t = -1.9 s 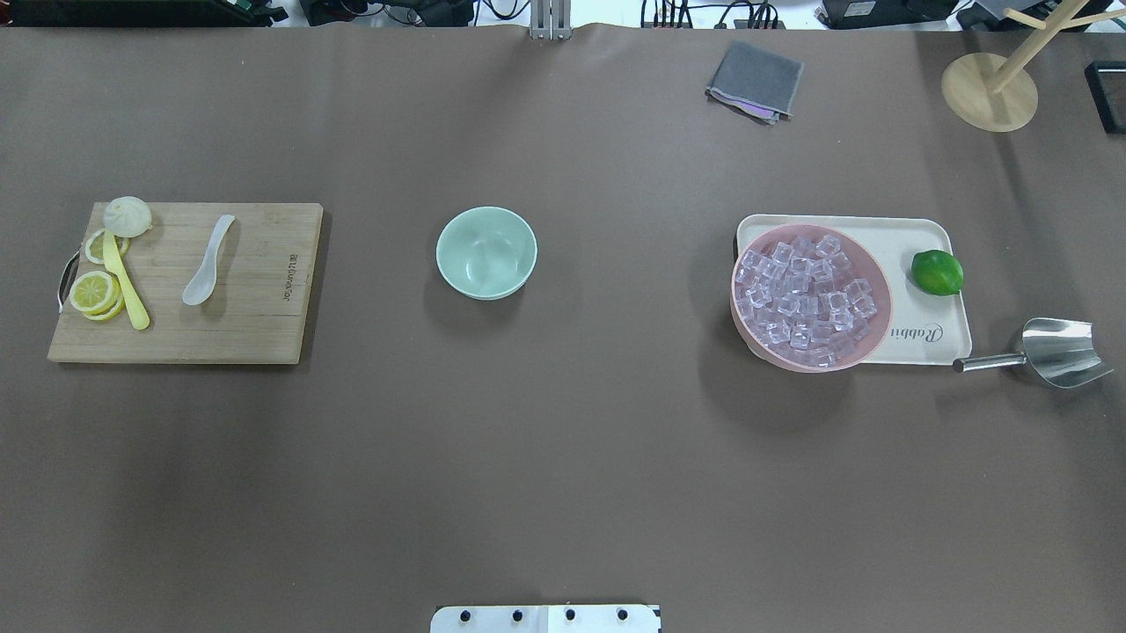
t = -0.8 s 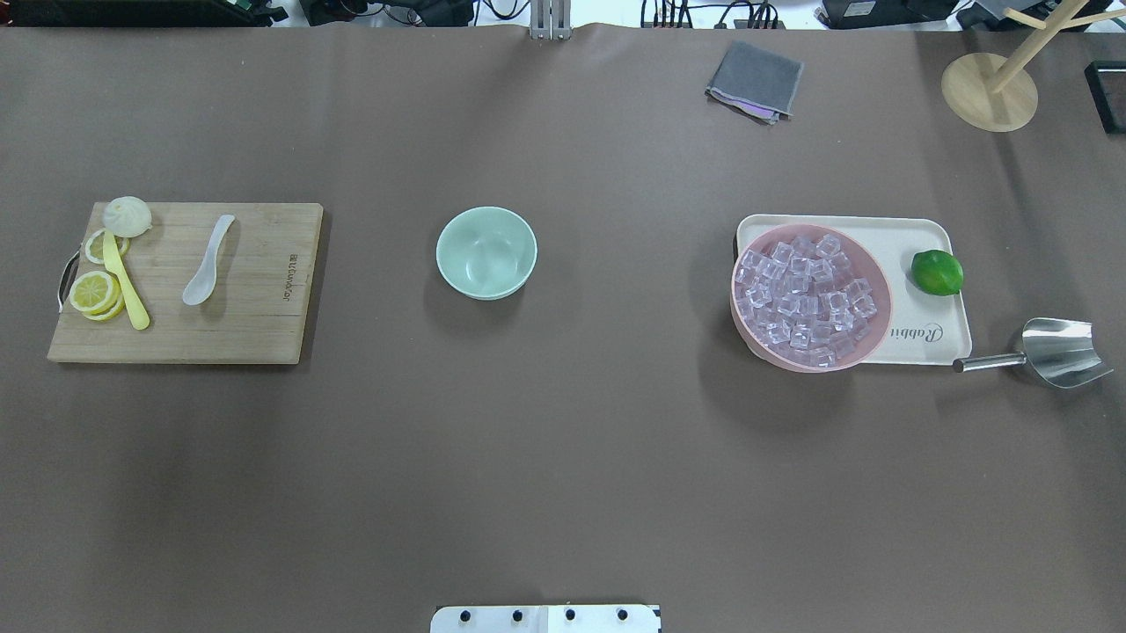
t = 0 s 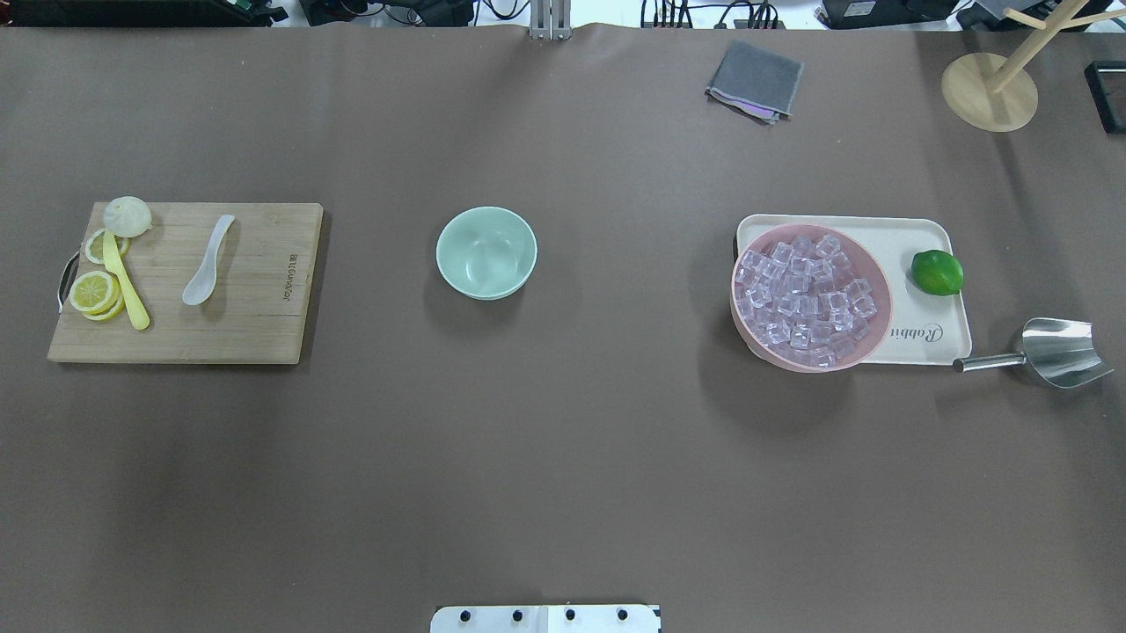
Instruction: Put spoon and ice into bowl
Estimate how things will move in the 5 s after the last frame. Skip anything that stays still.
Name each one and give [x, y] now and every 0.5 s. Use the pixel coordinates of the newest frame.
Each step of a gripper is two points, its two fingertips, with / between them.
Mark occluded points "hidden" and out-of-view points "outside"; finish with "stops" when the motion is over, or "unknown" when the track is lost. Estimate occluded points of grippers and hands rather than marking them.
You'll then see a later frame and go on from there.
robot's left gripper: outside outside outside outside outside outside outside outside outside outside outside/[55, 110]
robot's right gripper: outside outside outside outside outside outside outside outside [1113, 140]/outside [1043, 146]/[1111, 130] [981, 161]/[1046, 145]

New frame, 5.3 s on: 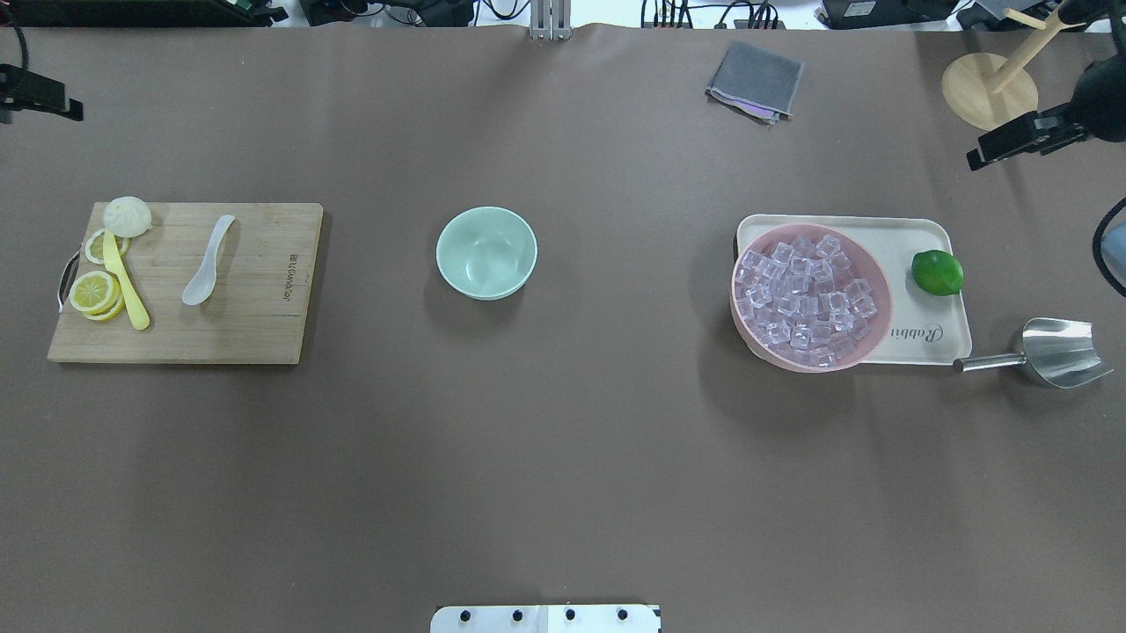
clear ice cube: [781, 253] [781, 253] [781, 253] [781, 253] hidden hidden [778, 258] [772, 254] [765, 248] [745, 232] [722, 217]
robot's left gripper: [62, 126]/[128, 122] [110, 148]/[175, 142] [126, 150]/[189, 144] [138, 153]/[201, 147] [148, 154]/[211, 148] [152, 156]/[214, 151] [152, 156]/[215, 151] [155, 154]/[217, 149] [162, 148]/[224, 143] [181, 171]/[243, 167] [202, 209]/[263, 209]
robot's right gripper: [916, 165]/[980, 152] [794, 196]/[860, 184] [764, 241]/[823, 231] [762, 269]/[815, 258] [768, 270]/[811, 261] [772, 261]/[807, 254] [770, 255]/[802, 249] [771, 253]/[788, 249] [767, 250]/[783, 247] [742, 229]/[758, 226] [703, 206]/[720, 204]

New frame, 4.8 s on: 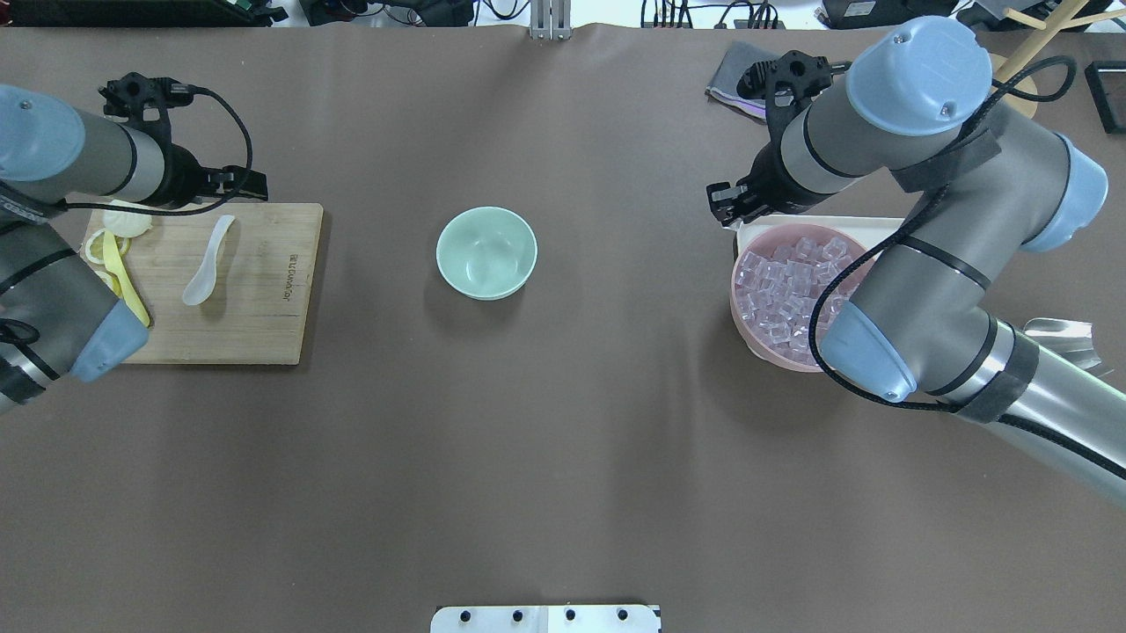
white ceramic spoon: [208, 262] [208, 262] [208, 262] [208, 262] [208, 262] [210, 262] [215, 262] [215, 249] [237, 166] [291, 121] [369, 113]
clear ice cube: [730, 222] [712, 212] [690, 202] [671, 202] [643, 207] [623, 211] [610, 215] [594, 218] hidden hidden [480, 273]
robot's left gripper: [197, 193]/[258, 191] [202, 216]/[264, 217] [169, 236]/[232, 240] [172, 239]/[229, 244] [183, 244]/[235, 248] [194, 250]/[235, 254] [211, 251]/[223, 252] [217, 240]/[221, 240] [244, 143]/[248, 142] [325, 113]/[329, 111] [384, 104]/[388, 103]
robot's right gripper: [726, 218]/[742, 215] [688, 197]/[705, 196] [677, 195]/[695, 193] [653, 196]/[670, 195] [631, 201]/[649, 199] [617, 204]/[635, 202] [602, 208]/[620, 206] [589, 211]/[606, 209] [530, 210]/[547, 208] [495, 232]/[511, 230] [478, 237]/[514, 235]

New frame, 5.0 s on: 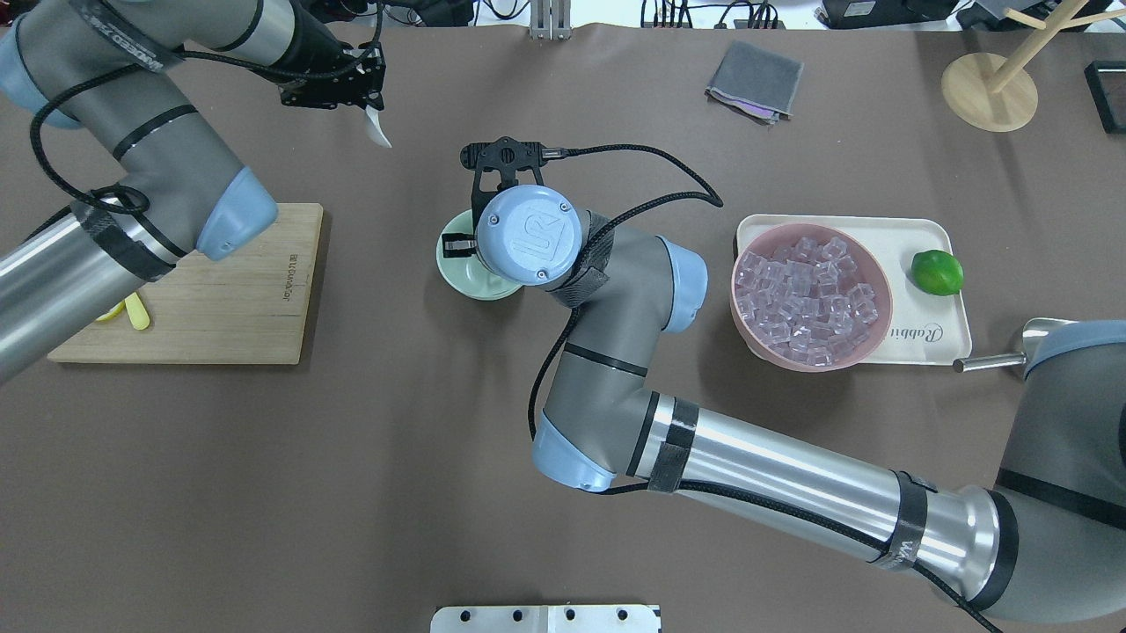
white ceramic spoon: [373, 113] [417, 135] [477, 221] [486, 250] stops
robot's left gripper: [387, 105]/[391, 103] [440, 145]/[444, 143] [474, 205]/[478, 204] [461, 213]/[477, 208] [299, 145]/[366, 136] [8, 55]/[89, 71] outside outside outside outside outside
robot's right gripper: [477, 234]/[516, 233] [526, 160]/[598, 161] [630, 114]/[701, 113] [664, 101]/[734, 101] [817, 89]/[887, 75] [1084, 88]/outside outside outside outside outside outside

